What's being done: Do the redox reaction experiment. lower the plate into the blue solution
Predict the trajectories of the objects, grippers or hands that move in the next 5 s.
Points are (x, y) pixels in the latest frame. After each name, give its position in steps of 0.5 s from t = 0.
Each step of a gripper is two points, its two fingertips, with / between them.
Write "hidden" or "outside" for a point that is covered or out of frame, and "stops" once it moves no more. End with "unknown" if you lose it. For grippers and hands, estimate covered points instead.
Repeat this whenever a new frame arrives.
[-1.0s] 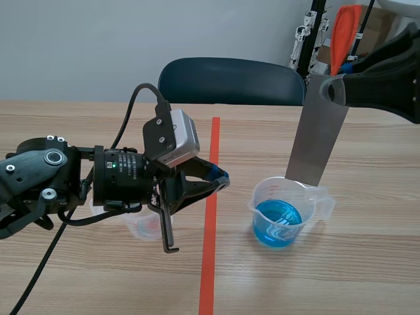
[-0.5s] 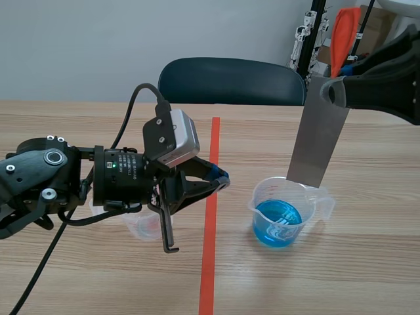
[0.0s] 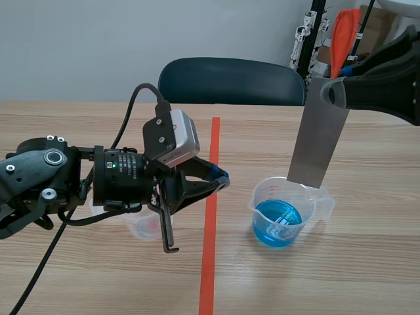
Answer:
metal plate with orange handle: (323, 111) (306, 127) (295, 144) (289, 164) (282, 178) (281, 185) (284, 187) stops
robot's left gripper: (221, 173)/(221, 173) (221, 173)/(221, 173) (189, 178)/(189, 178) (104, 187)/(125, 217) (30, 223)/(73, 265) (37, 283)/outside (23, 312)/outside (57, 285)/outside (80, 255)/(128, 311) (95, 253)/(140, 313) (105, 251)/(149, 313)
robot's right gripper: (330, 90)/(330, 89) (312, 110)/(312, 110) (298, 126)/(298, 125) (289, 145)/(289, 144) (283, 155)/(283, 154) (281, 170)/(282, 169) (290, 170)/(291, 169) (291, 177)/(291, 176) stops

